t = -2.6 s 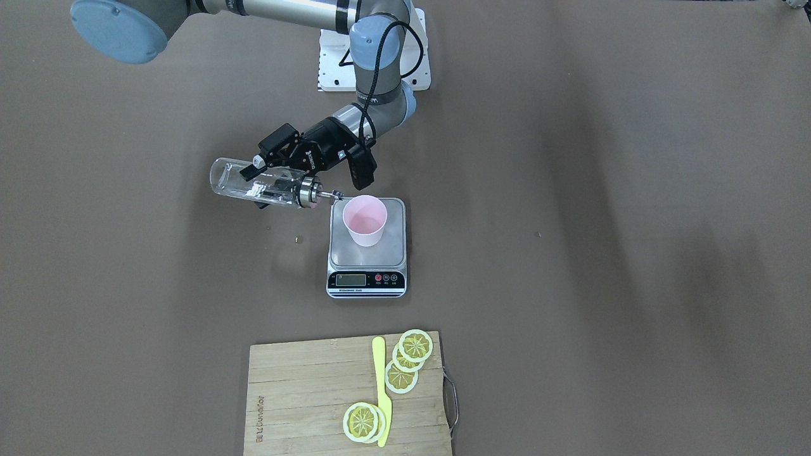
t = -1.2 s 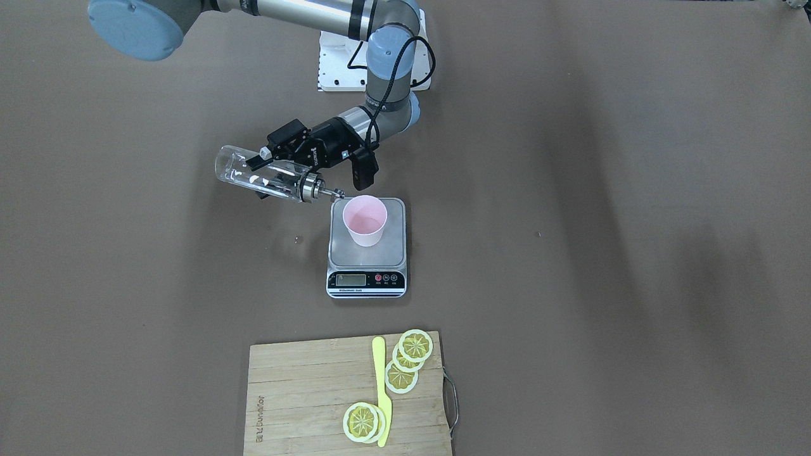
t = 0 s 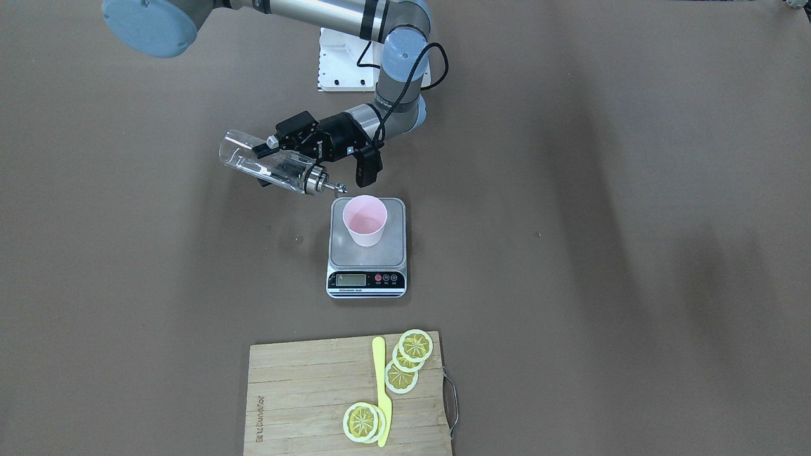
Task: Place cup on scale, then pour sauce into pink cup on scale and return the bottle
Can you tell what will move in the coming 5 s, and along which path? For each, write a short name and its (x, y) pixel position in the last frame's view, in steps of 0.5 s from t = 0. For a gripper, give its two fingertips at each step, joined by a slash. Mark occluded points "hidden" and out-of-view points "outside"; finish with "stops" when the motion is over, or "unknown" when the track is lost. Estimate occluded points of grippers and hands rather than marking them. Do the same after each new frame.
clear glass bottle with metal spout: (275, 165) (274, 159) (275, 155) (277, 150) (278, 149) (278, 149) (279, 148) (283, 148) (288, 148) (292, 148) (276, 145)
black two-finger gripper: (255, 152)/(264, 185) (256, 145)/(261, 178) (258, 140)/(262, 174) (260, 134)/(263, 169) (262, 133)/(264, 168) (263, 132)/(264, 168) (263, 132)/(265, 167) (266, 132)/(269, 168) (269, 133)/(275, 169) (271, 133)/(279, 170) (250, 134)/(268, 169)

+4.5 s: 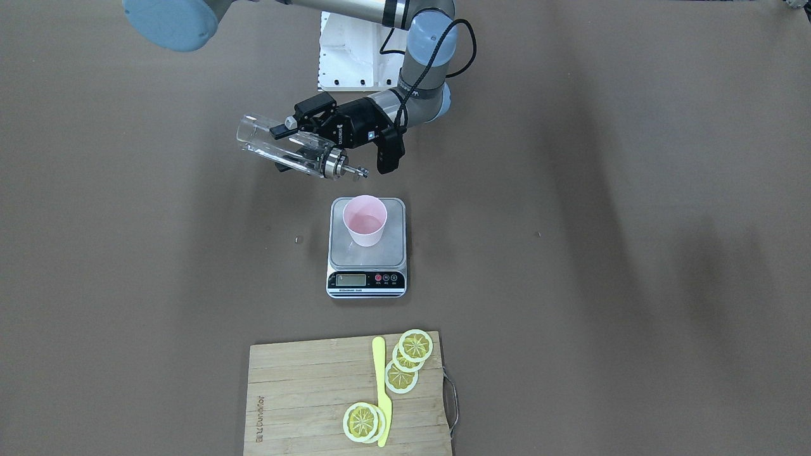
clear glass bottle with metal spout: (293, 148) (277, 145) (262, 143) (248, 144) (238, 157) (228, 169) (219, 183) (210, 202) (201, 221) (191, 233) (184, 239)
black two-finger gripper: (272, 133)/(280, 170) (252, 134)/(269, 169) (231, 135)/(259, 168) (215, 142)/(251, 170) (208, 162)/(249, 180) (202, 182)/(248, 191) (195, 202)/(244, 203) (188, 220)/(235, 220) (180, 239)/(226, 237) (172, 251)/(217, 247) (167, 255)/(210, 250)

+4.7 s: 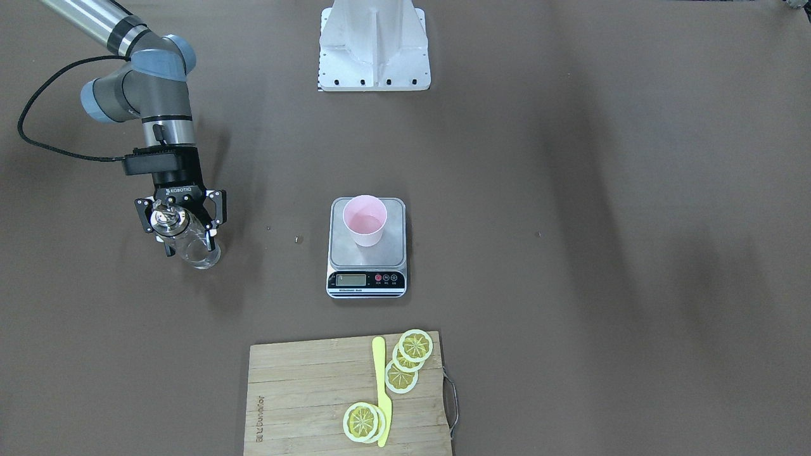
black two-finger gripper: (169, 255)/(212, 250) (166, 256)/(209, 251) (160, 256)/(209, 251) (154, 257)/(208, 252) (151, 257)/(209, 252) (152, 256)/(210, 251) (154, 241)/(213, 236) (155, 223)/(216, 219) (138, 212)/(198, 208) (113, 203)/(171, 198) (94, 196)/(151, 191)

